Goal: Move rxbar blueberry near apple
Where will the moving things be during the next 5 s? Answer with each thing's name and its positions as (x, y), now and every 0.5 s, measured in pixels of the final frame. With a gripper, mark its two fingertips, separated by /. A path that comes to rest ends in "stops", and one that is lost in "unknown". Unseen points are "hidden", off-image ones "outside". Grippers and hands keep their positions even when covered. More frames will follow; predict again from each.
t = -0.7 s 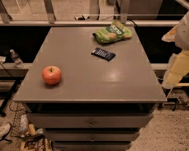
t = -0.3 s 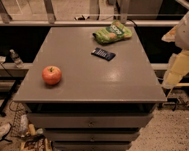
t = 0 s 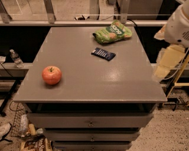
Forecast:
dark blue rxbar blueberry bar: (103, 54) (103, 54) (103, 54) (103, 54) (103, 54) (103, 54) (103, 54) (103, 54) (103, 54) (104, 53) (105, 48)
robot gripper with cream fingers: (156, 80)/(155, 37) (134, 71)/(141, 36) (118, 66)/(127, 35) (107, 63)/(117, 35) (101, 61)/(110, 35) (98, 60)/(107, 37) (96, 60)/(105, 39) (96, 62)/(105, 42) (97, 60)/(104, 46) (99, 57)/(103, 48) (100, 52)/(104, 44)

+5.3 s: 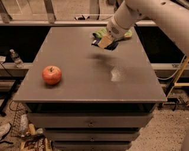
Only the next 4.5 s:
dark blue rxbar blueberry bar: (105, 44) (100, 45) (98, 50) (88, 60) (78, 70) (76, 72) (75, 75) (75, 76) stops
robot gripper with cream fingers: (101, 49)/(105, 40) (96, 50)/(100, 40) (95, 55)/(98, 45) (86, 65)/(87, 55) (76, 75)/(77, 64) (75, 77)/(75, 66) (73, 80)/(73, 68) (74, 83)/(73, 67) (76, 88)/(75, 60) (85, 87)/(84, 51)

